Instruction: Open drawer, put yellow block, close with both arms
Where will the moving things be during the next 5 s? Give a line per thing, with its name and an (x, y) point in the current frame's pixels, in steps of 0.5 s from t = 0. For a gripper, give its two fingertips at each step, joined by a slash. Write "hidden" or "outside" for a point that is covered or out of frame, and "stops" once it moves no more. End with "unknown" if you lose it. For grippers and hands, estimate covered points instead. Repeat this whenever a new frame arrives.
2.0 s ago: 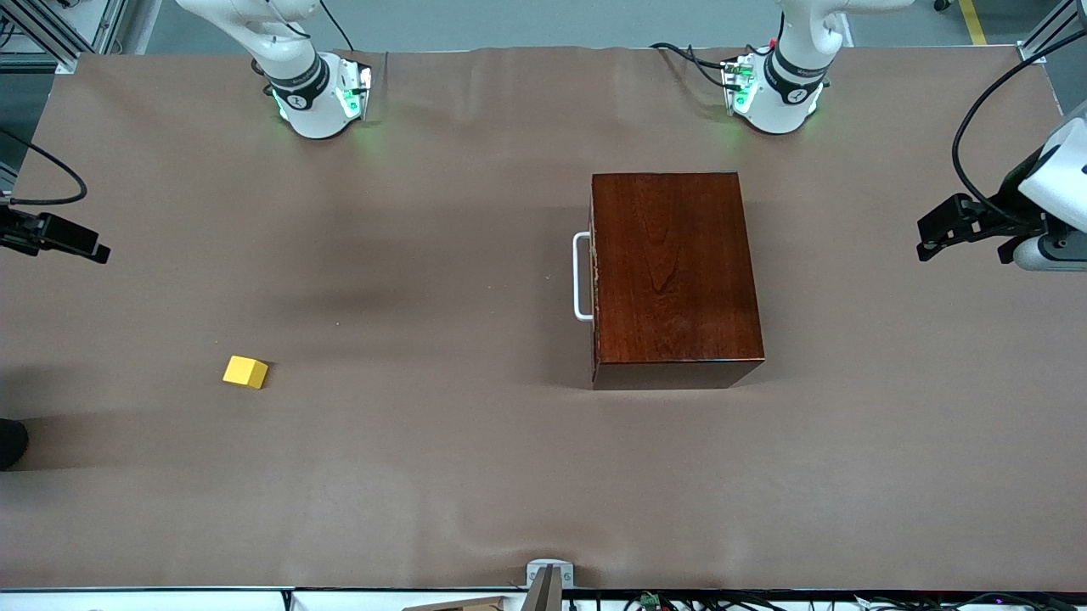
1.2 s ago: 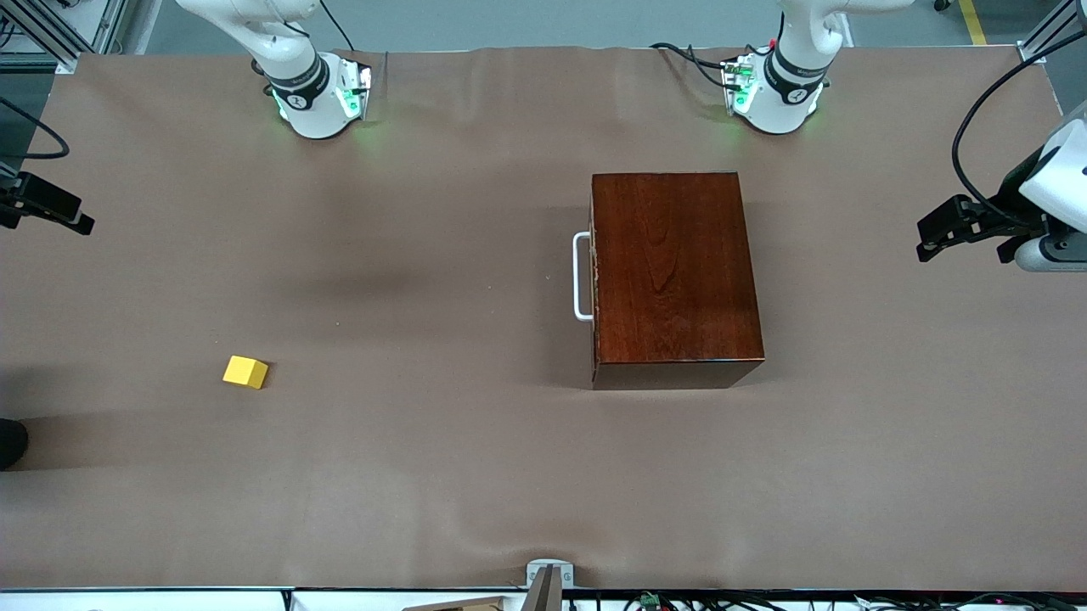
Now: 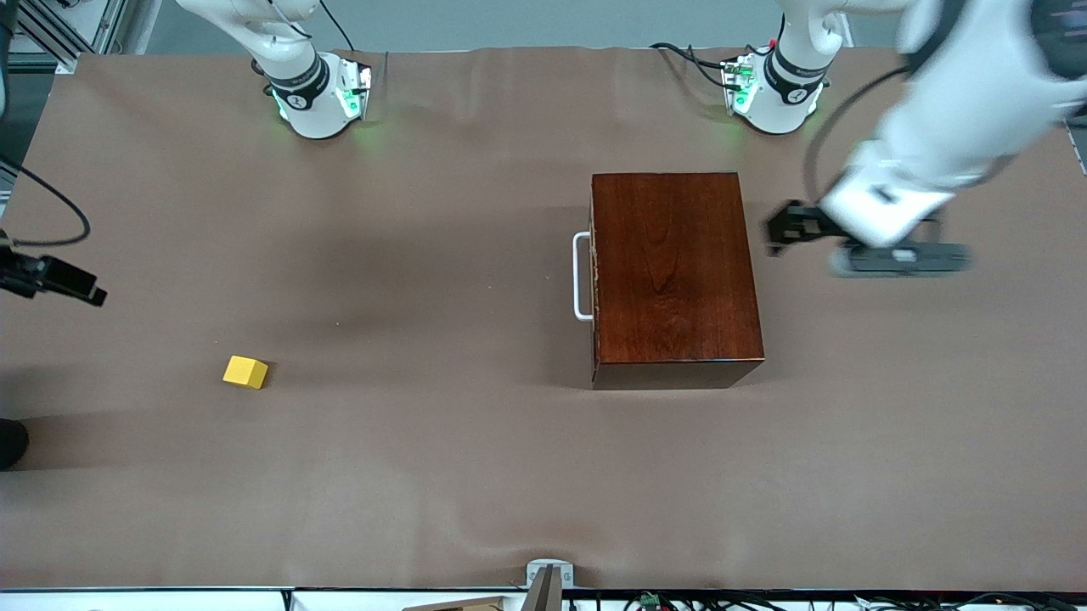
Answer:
wooden drawer with white handle: (659, 277) (659, 277) (659, 277) (659, 277) (659, 277) (659, 277) (659, 277) (656, 277) (644, 277) (634, 277) (625, 277)
robot's left gripper: (772, 251)/(838, 251) (612, 228)/(673, 222) (538, 214)/(594, 216) (525, 245)/(576, 246) (530, 266)/(578, 268) (534, 271)/(581, 273) (534, 273)/(581, 276) (532, 276)/(577, 279) (517, 278)/(563, 282) (506, 275)/(552, 280) (496, 277)/(542, 280)
robot's right gripper: (38, 292)/(101, 299) (49, 312)/(108, 321) (51, 314)/(110, 323) (85, 341)/(140, 349) (96, 345)/(150, 354) (122, 354)/(172, 362) (146, 362)/(194, 369) (165, 367)/(211, 372) (175, 379)/(220, 384) (181, 383)/(226, 388) (205, 381)/(247, 386)

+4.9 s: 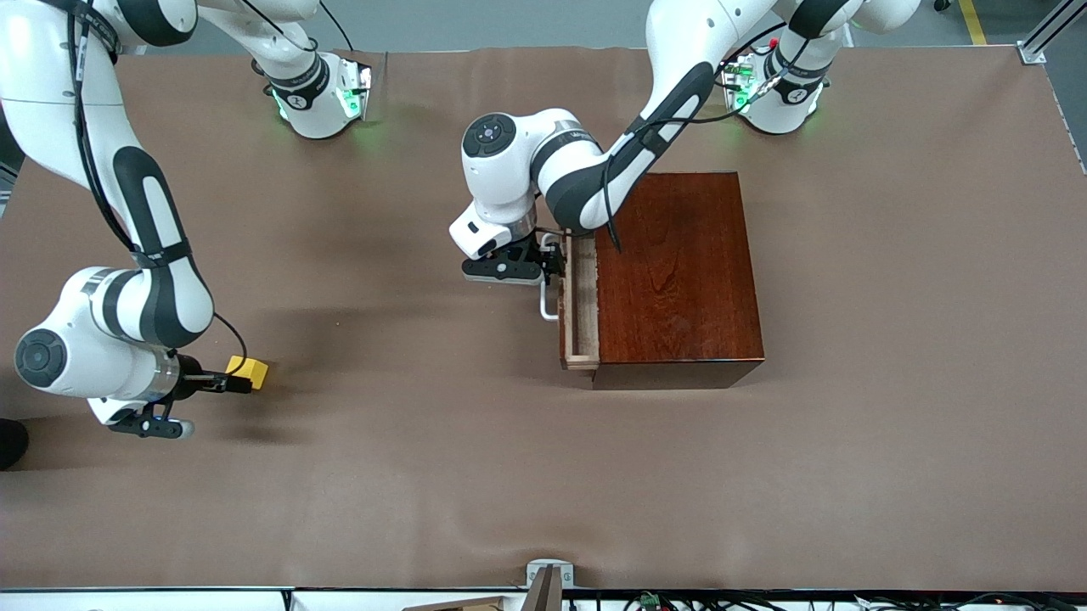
yellow block: (246, 372) (246, 372) (246, 372) (246, 372) (246, 372) (244, 376) (229, 393) (190, 396) (206, 381) (252, 367) (338, 353)
wooden drawer with white handle: (627, 277) (616, 277) (606, 277) (596, 277) (589, 277) (584, 277) stops
robot's left gripper: (498, 277)/(545, 280) (487, 277)/(534, 279) (477, 275)/(524, 279) (467, 273)/(513, 278) (459, 273)/(506, 278) (454, 272)/(502, 276) (448, 271)/(497, 271) (393, 229)/(446, 231) (480, 256)/(536, 241) (644, 250)/(710, 239) (776, 260)/(845, 250)
robot's right gripper: (203, 382)/(246, 387) (211, 377)/(253, 382) (220, 371)/(261, 376) (228, 371)/(260, 374) (229, 370)/(260, 372) (234, 369)/(259, 370) (220, 391)/(247, 387) (176, 395)/(206, 388) (182, 381)/(212, 367) (238, 376)/(264, 351) (321, 365)/(340, 334)

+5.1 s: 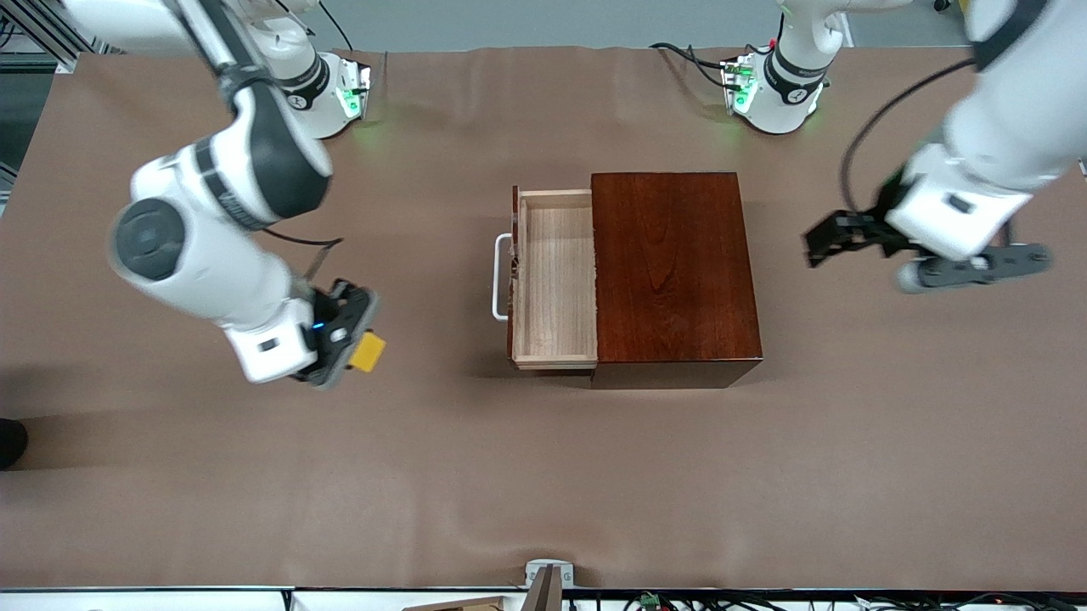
yellow block: (363, 350) (467, 312) (522, 290) (545, 286) (564, 283) stops
robot's left gripper: (815, 262)/(883, 252) (892, 257)/(960, 246) (893, 259)/(962, 254) (904, 255)/(975, 255) (903, 258)/(974, 258) (902, 258)/(973, 259) (901, 259)/(972, 259) (899, 260)/(970, 260) (863, 254)/(934, 260) (761, 229)/(831, 252) (612, 192)/(662, 230)
robot's right gripper: (349, 363)/(366, 332) (446, 333)/(454, 300) (548, 289)/(548, 260) (546, 298)/(546, 271) (561, 292)/(559, 266) (562, 301)/(559, 256) (551, 309)/(552, 262) (492, 311)/(508, 261) (351, 323)/(389, 273) (252, 330)/(300, 284) (194, 331)/(249, 296)

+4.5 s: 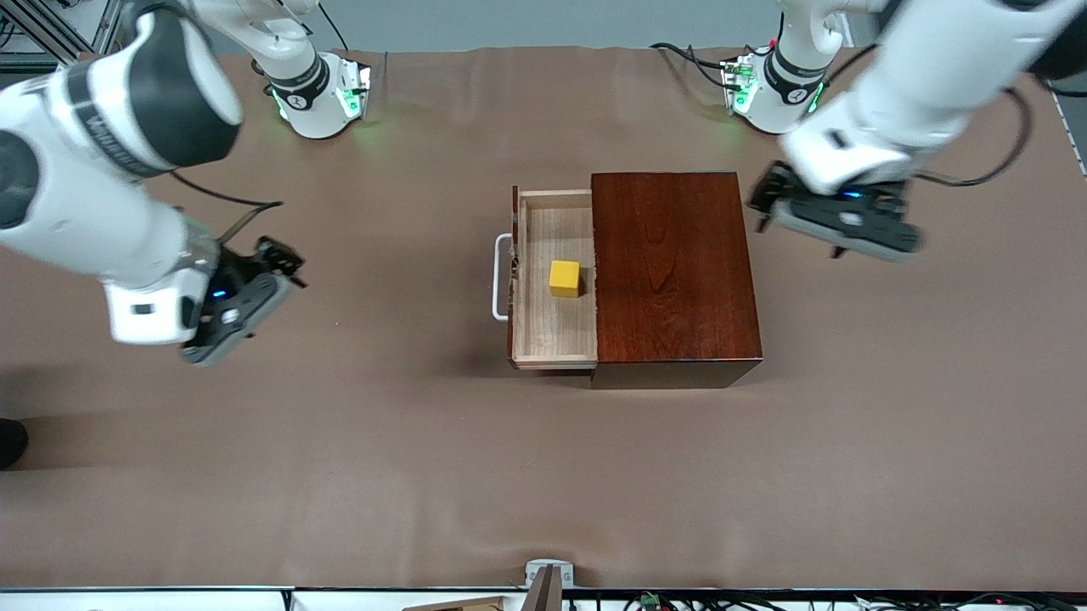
yellow block: (566, 278) (566, 278) (566, 278) (566, 278) (566, 278) (566, 278) (570, 278) (589, 277) (603, 277) hidden hidden
wooden drawer with white handle: (579, 278) (579, 278) (579, 278) (579, 278) (579, 278) (579, 278) (583, 278) (602, 277) (620, 277) (633, 277) (643, 277)
robot's left gripper: (760, 229)/(829, 252) (610, 191)/(659, 230) (503, 188)/(523, 236) (476, 227)/(477, 275) (493, 255)/(494, 301) (496, 258)/(497, 303) (503, 255)/(503, 300) (521, 252)/(521, 297) (549, 250)/(548, 295) (562, 249)/(561, 294) (575, 250)/(577, 296)
robot's right gripper: (250, 330)/(299, 284) (194, 330)/(249, 296) (142, 322)/(204, 297) (81, 272)/(148, 265) (59, 228)/(124, 231) (68, 230)/(133, 233) (62, 229)/(127, 233) stops

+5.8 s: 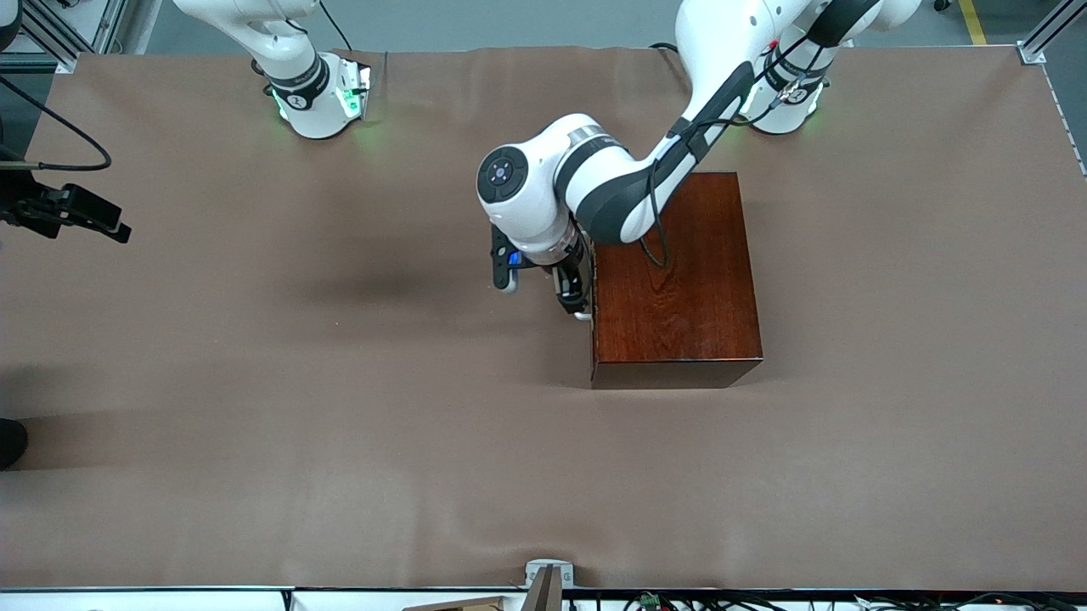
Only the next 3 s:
robot's left gripper: (578, 256)/(582, 302) (549, 275)/(580, 314) (716, 269)/(782, 302) (889, 249)/(969, 265) (907, 227)/(983, 233) (915, 219)/(986, 214) (913, 216)/(986, 219)

